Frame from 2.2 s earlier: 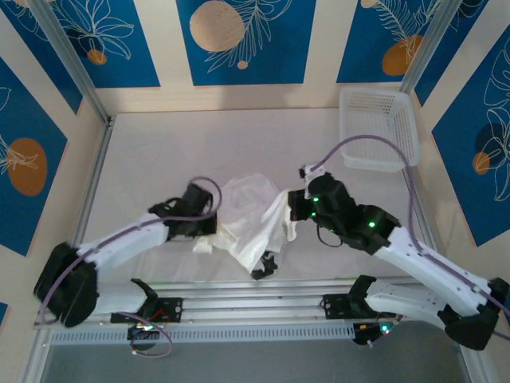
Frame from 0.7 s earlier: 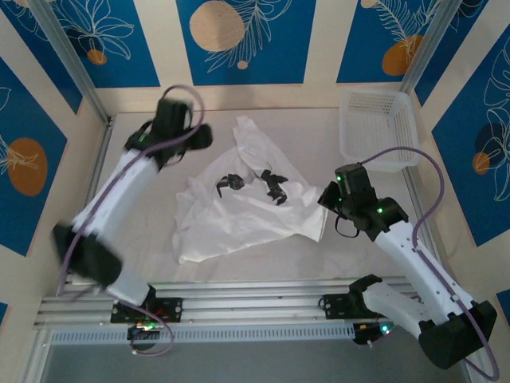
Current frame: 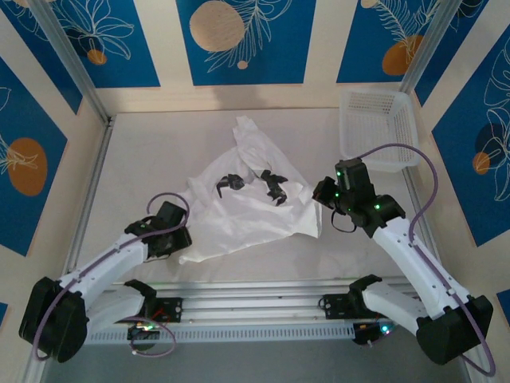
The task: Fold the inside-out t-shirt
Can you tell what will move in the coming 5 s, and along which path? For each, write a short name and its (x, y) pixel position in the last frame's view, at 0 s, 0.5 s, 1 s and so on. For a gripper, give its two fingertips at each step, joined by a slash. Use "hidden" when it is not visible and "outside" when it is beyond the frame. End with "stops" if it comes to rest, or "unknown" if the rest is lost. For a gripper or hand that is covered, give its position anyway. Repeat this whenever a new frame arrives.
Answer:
white t-shirt: (245, 200) (245, 200) (244, 198) (248, 208) (259, 234) (267, 244) (268, 243) (268, 243) (268, 243) (267, 176) (261, 160)
robot's left gripper: (167, 245)/(183, 239) (174, 231)/(179, 229) (173, 227)/(177, 226) (153, 170)/(153, 170) (157, 135)/(157, 135) (193, 181)/(193, 181) (179, 193)/(185, 191) (186, 219)/(192, 216) (191, 220)/(191, 220) (136, 106)/(136, 106) (71, 115)/(71, 115)
robot's right gripper: (319, 189)/(319, 189) (319, 188)/(319, 188) (321, 184)/(321, 184) (347, 155)/(347, 155) (386, 129)/(386, 129) (350, 174)/(351, 174) (349, 176)/(349, 176) (346, 177)/(346, 177) (346, 177)/(346, 177) (386, 102)/(386, 102) (455, 81)/(455, 82)

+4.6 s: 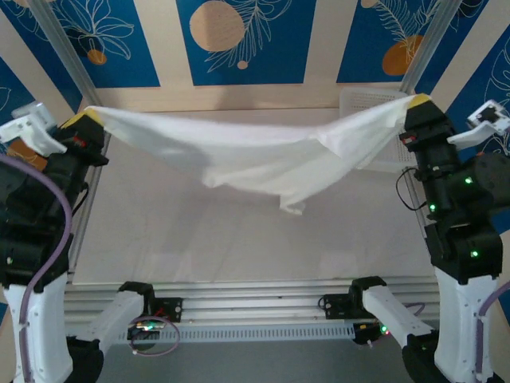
white t-shirt: (267, 152) (259, 163) (260, 180) (262, 200) (263, 207) (259, 204) (248, 194) (242, 184) stops
robot's left gripper: (94, 109)/(94, 109) (40, 113)/(40, 113) (118, 89)/(118, 89) (144, 105)/(159, 99) (187, 147)/(187, 147) (191, 193)/(191, 193) (170, 169)/(170, 169) (168, 154)/(178, 147) (202, 197)/(216, 195) (161, 219)/(176, 212) (151, 227)/(166, 218)
robot's right gripper: (420, 95)/(420, 95) (499, 80)/(499, 80) (390, 42)/(390, 42) (308, 69)/(322, 75) (319, 115)/(330, 118) (308, 194)/(308, 194) (279, 168)/(279, 168) (307, 169)/(314, 173) (325, 212)/(329, 216) (321, 211)/(325, 214) (328, 223)/(338, 232)

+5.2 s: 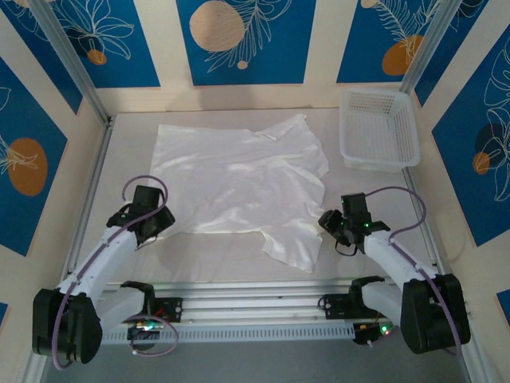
white t-shirt: (242, 184) (246, 185) (250, 186) (251, 186) (253, 194) (253, 191) (253, 186) (253, 182) (253, 181) stops
robot's left gripper: (151, 227)/(166, 218) (146, 230)/(160, 221) (153, 246)/(162, 236) (155, 246)/(163, 238) (148, 245)/(148, 245) (147, 249)/(147, 249) (143, 218)/(143, 218) (150, 199)/(150, 199) (147, 207)/(158, 198) (174, 191)/(191, 185) (172, 197)/(190, 191)
robot's right gripper: (324, 221)/(334, 229) (327, 219)/(327, 219) (339, 218)/(339, 218) (337, 220)/(337, 220) (348, 229)/(348, 229) (351, 236)/(351, 237) (347, 205)/(347, 205) (345, 189)/(345, 190) (337, 186)/(345, 194) (330, 228)/(339, 237) (311, 185)/(311, 185)

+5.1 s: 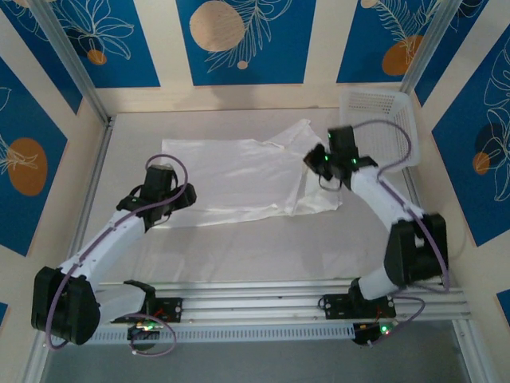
white t-shirt: (251, 177) (250, 177) (252, 191) (254, 205) (256, 215) stops
robot's left gripper: (172, 198)/(190, 193) (185, 201)/(185, 201) (179, 200)/(179, 200) (173, 232)/(174, 232) (185, 199)/(200, 195) (186, 205)/(203, 201) (186, 206)/(203, 202) (184, 206)/(202, 202) (182, 210)/(200, 205) (183, 211)/(201, 207) (183, 197)/(186, 196)
robot's right gripper: (308, 161)/(308, 161) (316, 177)/(317, 178) (327, 200)/(327, 200) (332, 226)/(335, 230) (287, 174)/(297, 180) (285, 177)/(293, 182) (286, 177)/(288, 178) (270, 139)/(275, 141) (309, 154)/(320, 155) (313, 172)/(324, 171) (295, 167)/(301, 165)

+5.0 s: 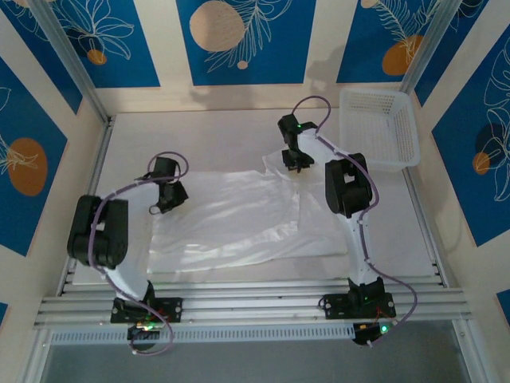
white t-shirt: (255, 213) (239, 209) (236, 209) (236, 209) (236, 209) (236, 209) (236, 209) (236, 210) (236, 215) (236, 225) (236, 229)
robot's left gripper: (178, 200)/(179, 200) (158, 189)/(158, 189) (153, 182)/(161, 175) (154, 188)/(165, 181) (141, 181)/(154, 172) (138, 168)/(150, 161) (148, 167)/(148, 166) (142, 172)/(142, 172) (131, 179)/(131, 179) (126, 196)/(126, 196) (127, 225)/(136, 215)
robot's right gripper: (295, 167)/(301, 166) (289, 174)/(296, 174) (307, 162)/(320, 163) (305, 172)/(317, 173) (309, 170)/(309, 170) (303, 167)/(305, 167) (302, 167)/(302, 167) (312, 170)/(312, 170) (319, 170)/(319, 170) (327, 182)/(327, 182) (322, 207)/(331, 211)

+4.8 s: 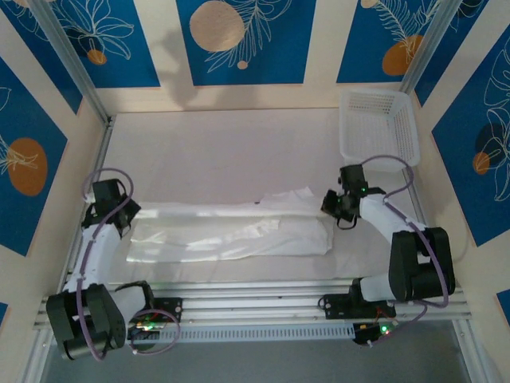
white t-shirt: (236, 229) (236, 229) (236, 229) (236, 230) (235, 230) (235, 231) (234, 230) (233, 230) (232, 230) (224, 212) (217, 194)
robot's left gripper: (126, 210)/(126, 210) (131, 214)/(143, 203) (152, 201)/(169, 194) (141, 205)/(159, 197) (139, 206)/(158, 198) (172, 201)/(191, 196) (172, 203)/(191, 198) (184, 210)/(186, 210) (187, 224)/(187, 224) (207, 182)/(207, 182) (228, 146)/(228, 146)
robot's right gripper: (326, 207)/(328, 208) (310, 184)/(322, 188) (305, 188)/(305, 188) (318, 203)/(318, 203) (306, 215)/(315, 218) (271, 204)/(283, 206) (267, 226)/(268, 226) (292, 210)/(296, 211) (305, 222)/(306, 223) (298, 218)/(298, 218) (221, 244)/(221, 244)

